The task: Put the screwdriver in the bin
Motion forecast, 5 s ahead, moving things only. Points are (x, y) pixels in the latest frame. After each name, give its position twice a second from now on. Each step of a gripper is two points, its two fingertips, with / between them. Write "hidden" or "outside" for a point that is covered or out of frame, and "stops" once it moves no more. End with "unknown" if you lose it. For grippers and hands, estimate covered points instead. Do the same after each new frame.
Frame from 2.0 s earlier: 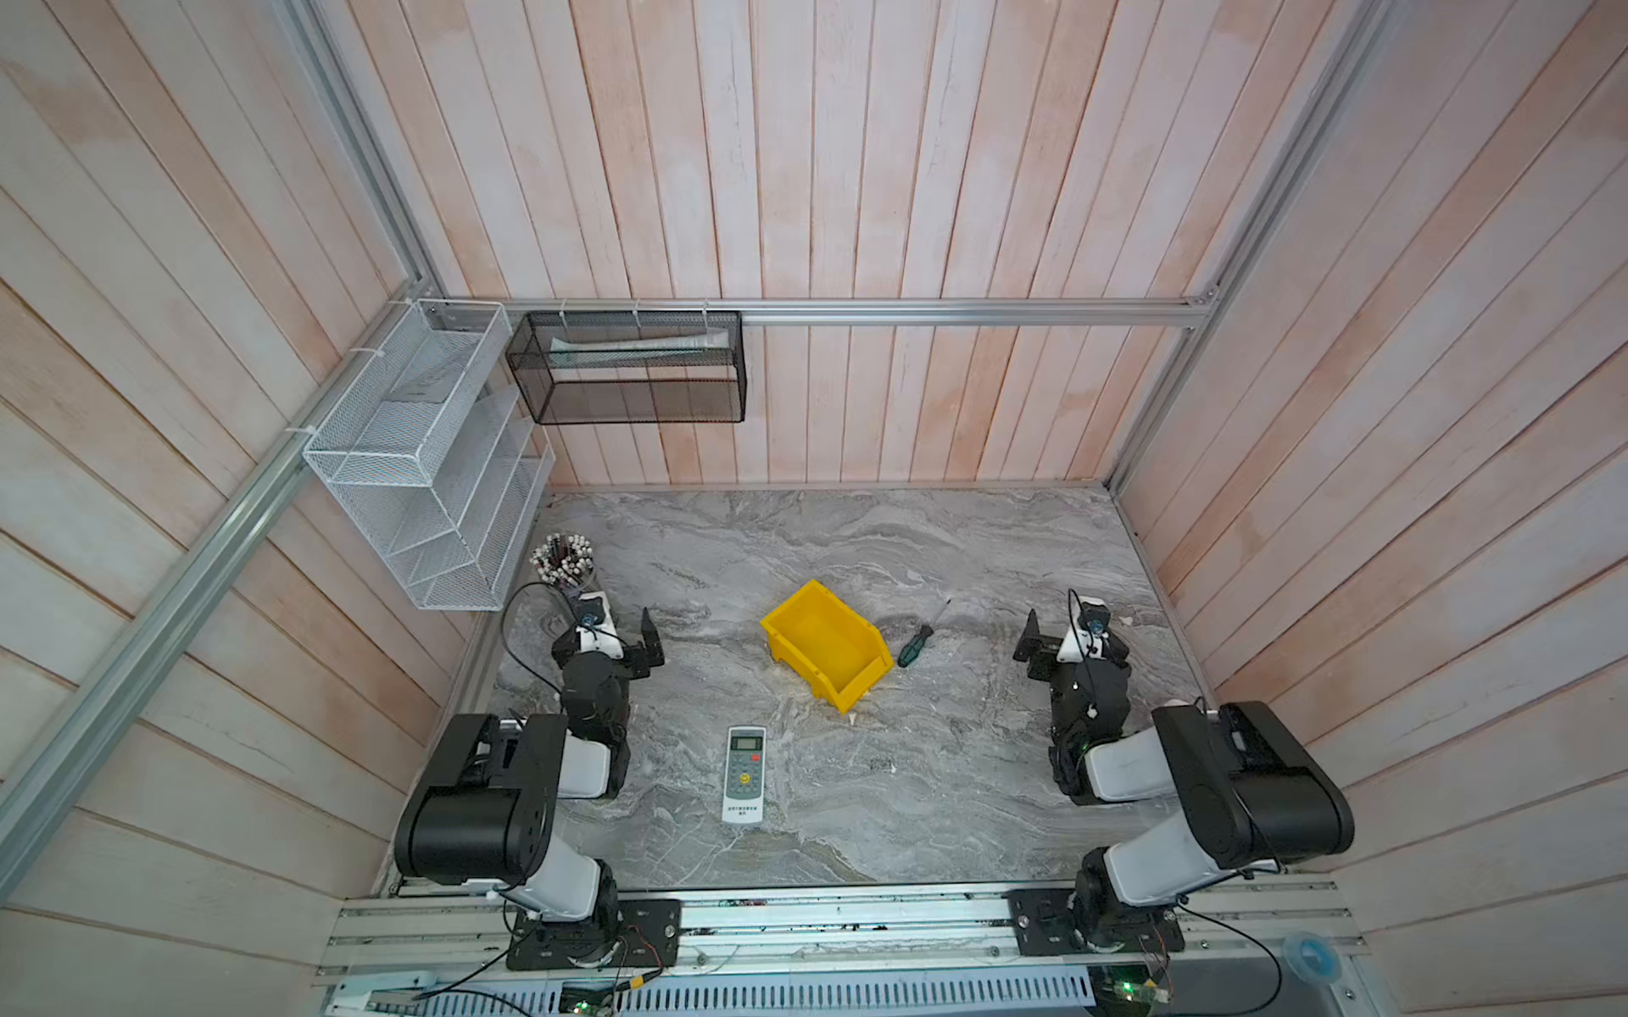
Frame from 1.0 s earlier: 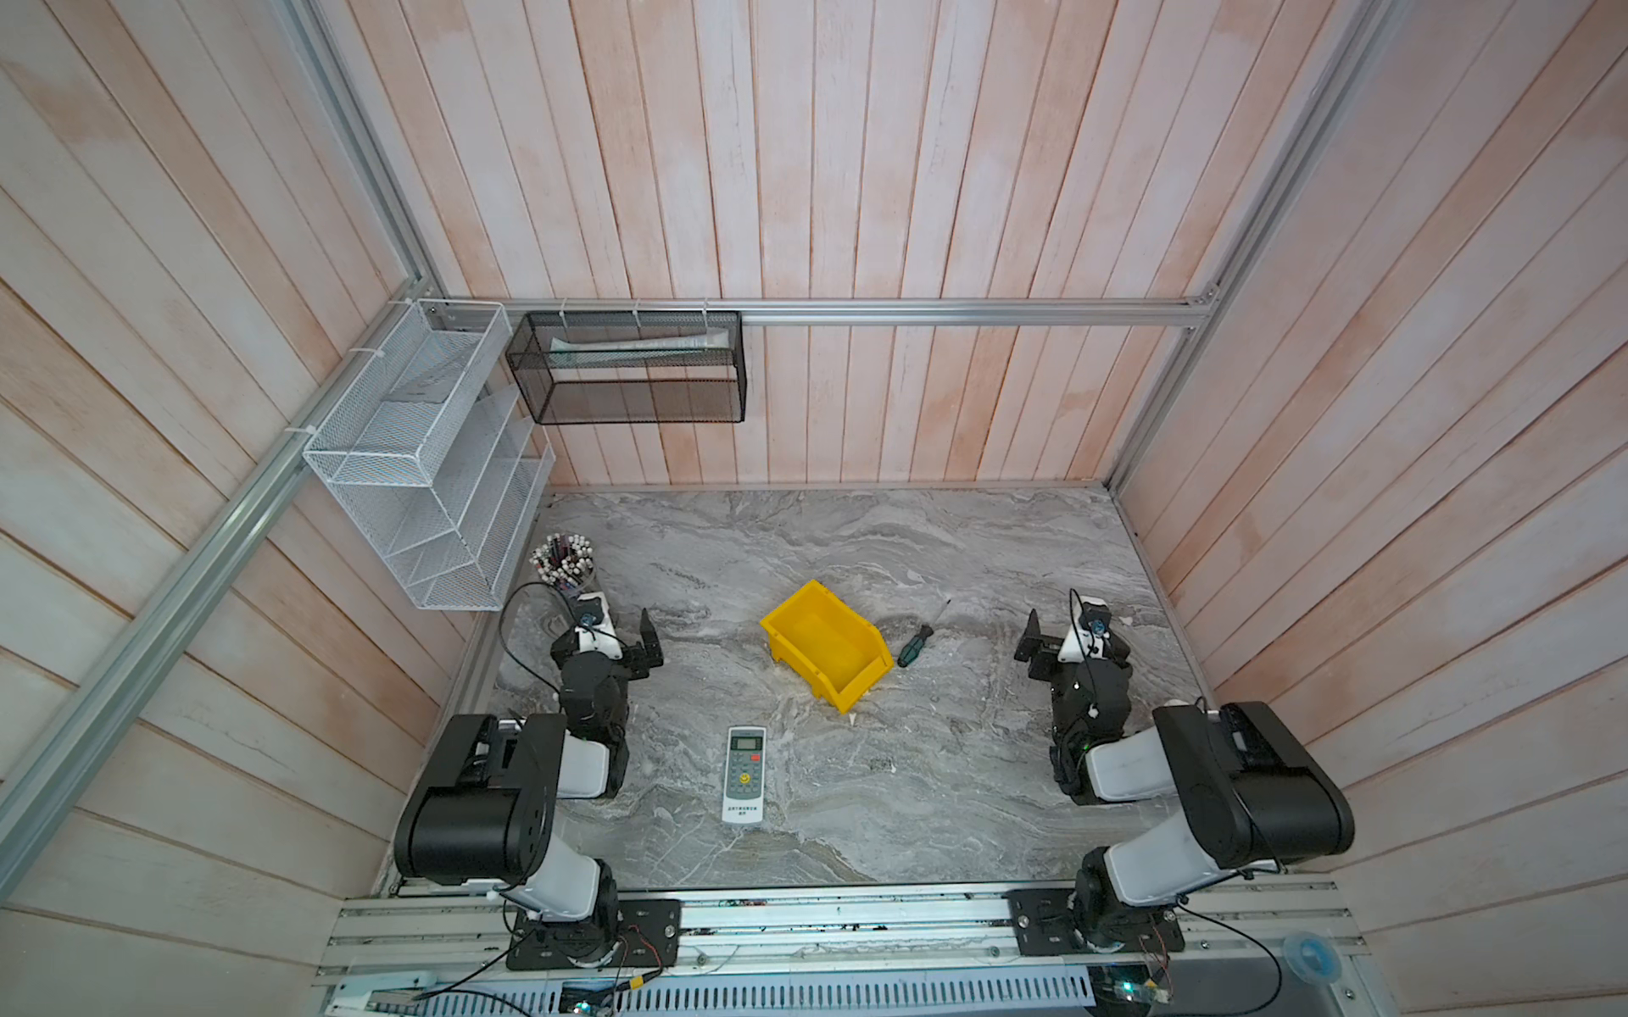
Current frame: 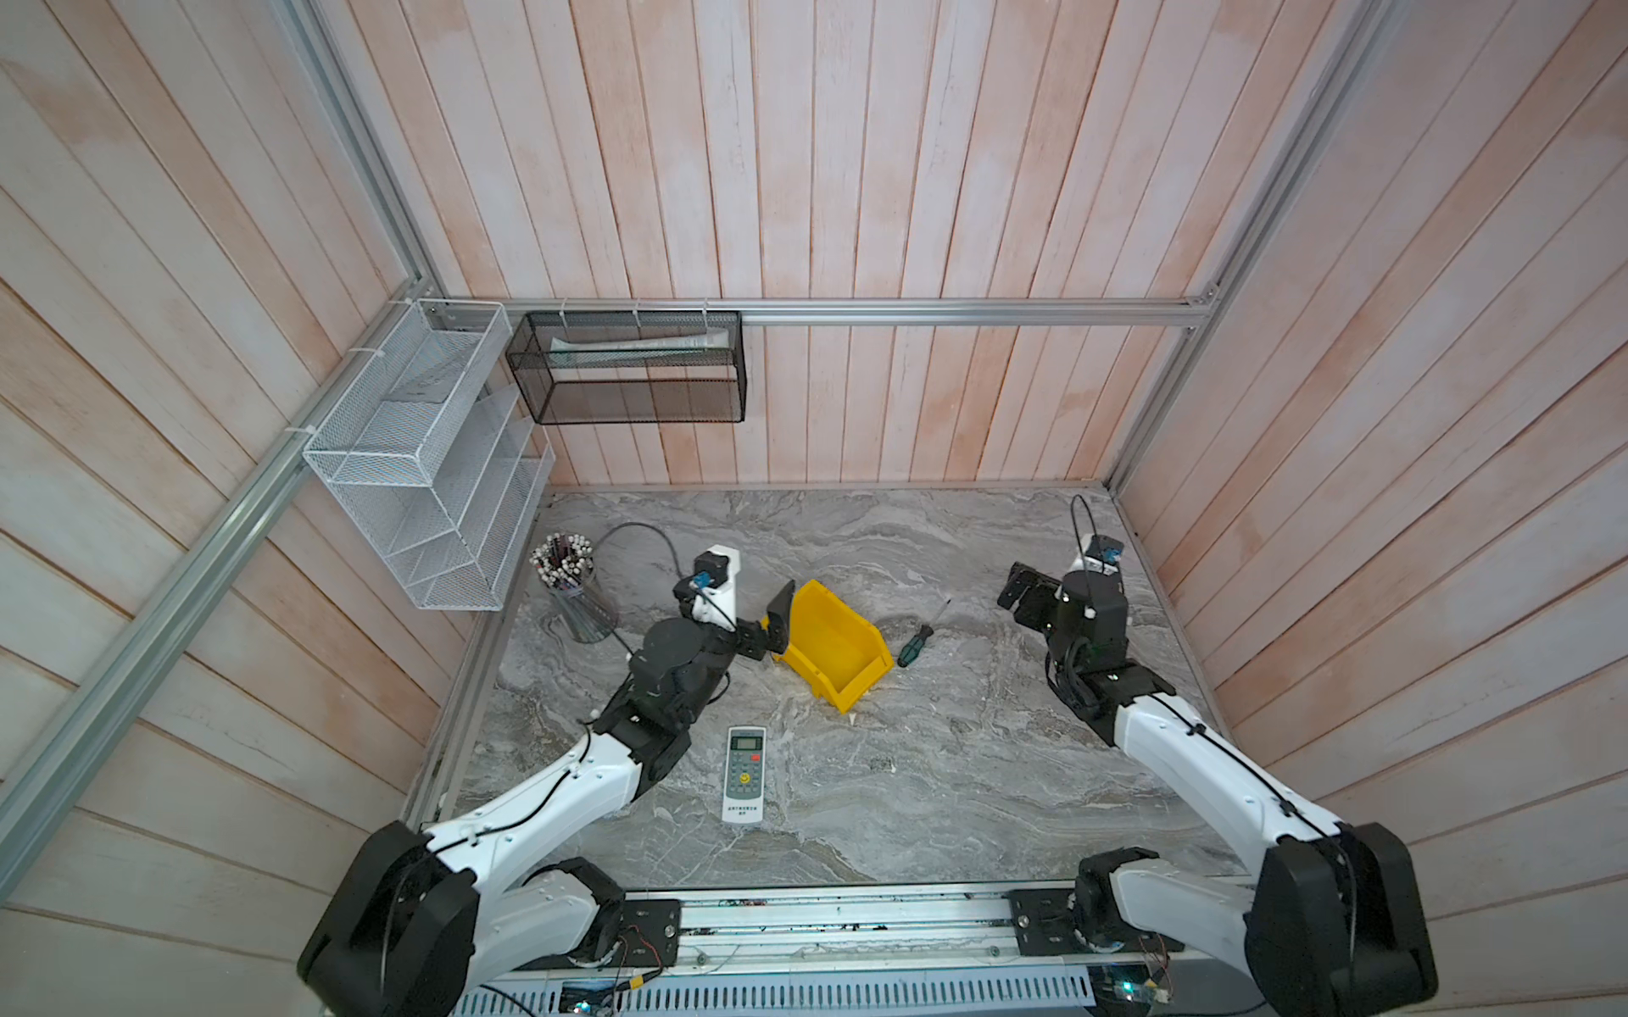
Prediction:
left gripper: (715, 570)/(791, 580) (768, 608)/(827, 633) (750, 600)/(817, 615) (750, 600)/(819, 618) (750, 600)/(819, 618) (753, 600)/(822, 618) (751, 603)/(820, 620) (740, 621)/(808, 639) (728, 656)/(794, 671) stops
right gripper: (1012, 567)/(1066, 582) (906, 646)/(941, 636) (895, 659)/(928, 653) (895, 651)/(923, 656) (900, 651)/(916, 656) (902, 648)/(918, 653) (905, 635)/(920, 640) (876, 629)/(890, 634) (844, 665)/(857, 668) (831, 659)/(844, 664) (827, 648)/(840, 651)

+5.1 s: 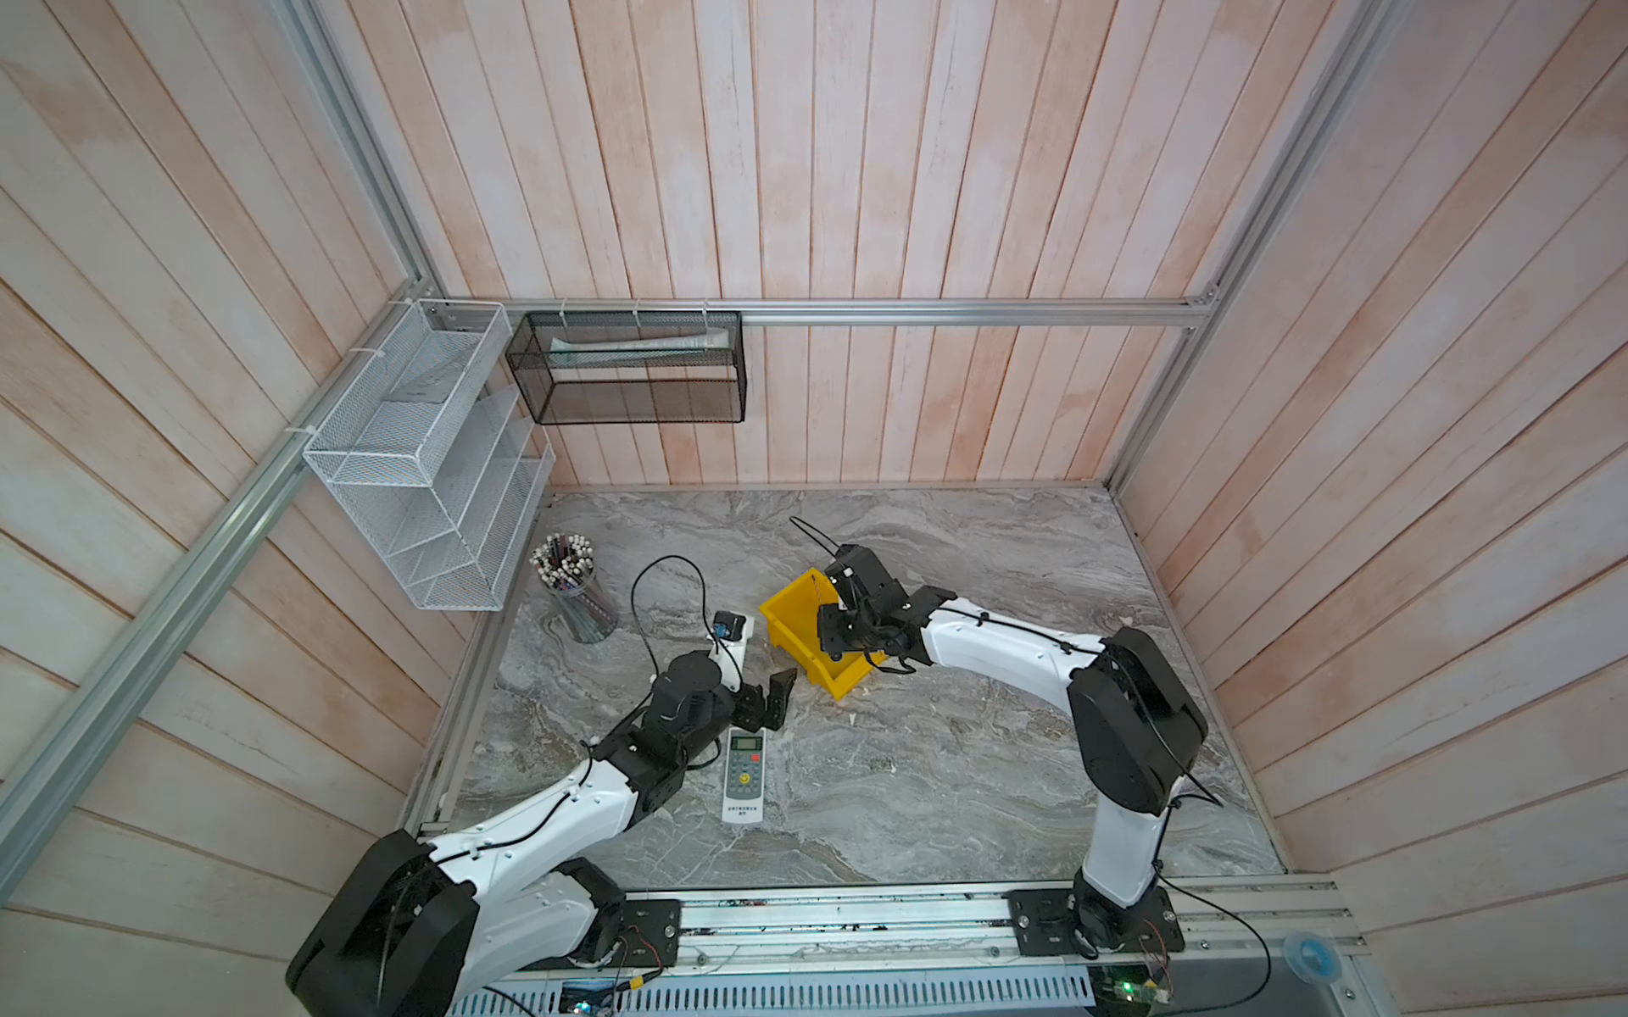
green-handled screwdriver: hidden hidden hidden hidden (822, 648) hidden hidden hidden (926, 608) stops
yellow plastic bin: (827, 633) (828, 631) (829, 631) (829, 631) (830, 631) (846, 627) (892, 613) (931, 595) stops
left gripper: (728, 653)/(796, 669) (728, 653)/(796, 669) (728, 653)/(796, 669) (728, 653)/(796, 669) (712, 648)/(784, 659) (694, 644)/(767, 653) (698, 646)/(771, 657) (700, 646)/(773, 659) (682, 636)/(757, 645) (629, 607)/(708, 603) (567, 611)/(640, 599)
right gripper: (827, 646)/(839, 648) (822, 650)/(835, 651) (819, 656)/(832, 656) (817, 659)/(839, 653) (800, 645)/(832, 642) (801, 663)/(822, 658) (847, 640)/(860, 638) (897, 605)/(916, 604) (969, 576)/(1013, 585) (1069, 594)/(1129, 618) (1054, 620)/(1118, 636)

